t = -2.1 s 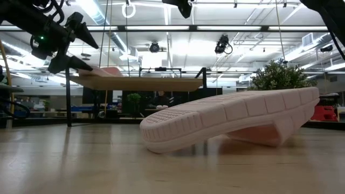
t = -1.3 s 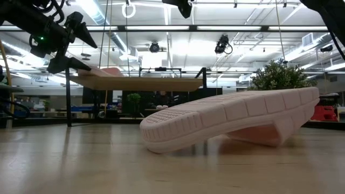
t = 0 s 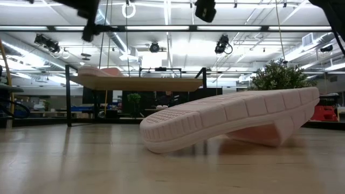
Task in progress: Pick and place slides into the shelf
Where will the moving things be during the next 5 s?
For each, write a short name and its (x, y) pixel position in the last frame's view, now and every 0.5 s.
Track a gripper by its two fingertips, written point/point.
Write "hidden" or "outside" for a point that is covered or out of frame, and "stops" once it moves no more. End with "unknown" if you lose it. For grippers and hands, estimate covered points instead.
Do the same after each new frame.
robot's left gripper: (126, 31)/(132, 3) (154, 15)/outside (130, 22)/outside (111, 11)/outside (115, 32)/outside (120, 37)/outside (127, 37)/outside (134, 41)/outside (135, 41)/(150, 2) (137, 44)/(153, 8) (137, 45)/(152, 8)
robot's right gripper: outside/(196, 4) outside outside/(256, 7) (335, 13)/(327, 33) outside outside/(338, 63) outside/(331, 76) (316, 77)/(306, 75) (301, 78)/(292, 75) (285, 80)/(277, 77) (291, 93)/(271, 87)

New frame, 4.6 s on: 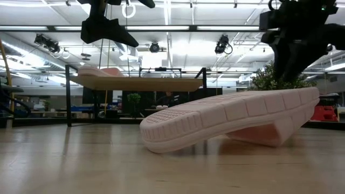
pink slide sandal: (232, 117) (232, 117) (232, 117) (232, 117) (232, 117) (232, 117) (232, 117) (232, 117) (236, 114) (240, 111) (244, 108)
pink slide sandal: hidden hidden hidden hidden (260, 94) (257, 81) (253, 61) (266, 66) (261, 79) (256, 92) (251, 105)
robot's right gripper: (286, 82)/(276, 79) (287, 101)/(266, 92) (269, 110)/(255, 98) (260, 107)/(254, 100) (277, 94)/(275, 93) (282, 48)/(282, 49) (271, 13)/(272, 14) (290, 23)/(291, 26) (293, 52)/(294, 57) (318, 76)/(307, 76) outside/(314, 71)

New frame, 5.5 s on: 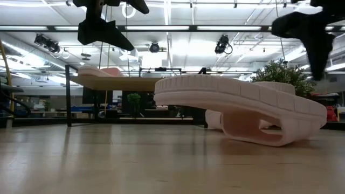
pink slide sandal: (244, 108) (244, 108) (245, 107) (247, 103) (245, 104) (244, 104) (239, 112) (236, 128) stops
pink slide sandal: (251, 105) (251, 105) (251, 105) (253, 106) (250, 104) (246, 101) (238, 73) (213, 22) (203, 9) (197, 6) (190, 3)
robot's left gripper: (132, 48)/(146, 13) (131, 48)/(146, 13) (130, 48)/(146, 12) (129, 49)/(145, 14) (128, 50)/(144, 14) (127, 51)/(142, 16) (126, 52)/(141, 17) (127, 53)/(143, 24) (120, 49)/(139, 25) (116, 35)/(136, 8) (130, 22)/outside
robot's right gripper: outside/(315, 80) (309, 90)/(270, 76) (296, 100)/(265, 83) (293, 112)/(265, 92) (275, 112)/(258, 92) (264, 101)/(257, 93) (252, 58)/(249, 53) outside outside outside outside

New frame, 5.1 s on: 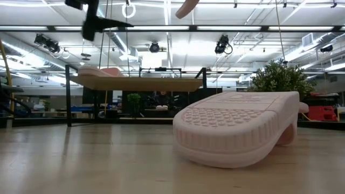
pink slide sandal: (189, 2) (180, 1) hidden hidden hidden (134, 0) (128, 0) (127, 1) (126, 0) (126, 0) (131, 0)
robot's left gripper: (133, 24)/outside (151, 9)/outside (151, 4)/outside (151, 2)/outside outside outside (138, 4)/outside (136, 9)/outside (133, 5)/outside (132, 4)/outside outside

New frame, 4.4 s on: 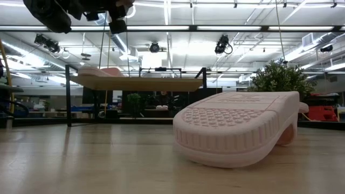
pink slide sandal: (126, 0) (130, 0) (135, 1) (131, 14) (127, 27) (125, 38) (130, 47) (135, 55) (132, 65) (132, 68) (132, 70)
robot's left gripper: (132, 4)/outside outside outside (136, 10)/(136, 9) (123, 28)/(123, 27) (117, 38)/(118, 38) (130, 43)/(130, 42) (136, 52)/(137, 52) (129, 62)/(130, 62) (127, 63)/(129, 63) (127, 69)/(128, 69)

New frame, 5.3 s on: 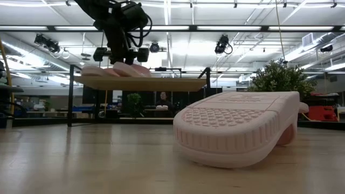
robot's left gripper: (127, 70)/(129, 70) (125, 70)/(132, 70) (127, 67)/(139, 67) (127, 68)/(139, 68) (127, 68)/(136, 68) (125, 61)/(135, 60) (133, 39)/(140, 36) (141, 11)/(144, 5) outside outside outside
robot's right gripper: outside outside outside outside outside outside/(192, 1) (180, 16)/(184, 23) (176, 28)/(180, 34) (165, 42)/(169, 48) (162, 60)/(163, 61) (162, 73)/(162, 73)

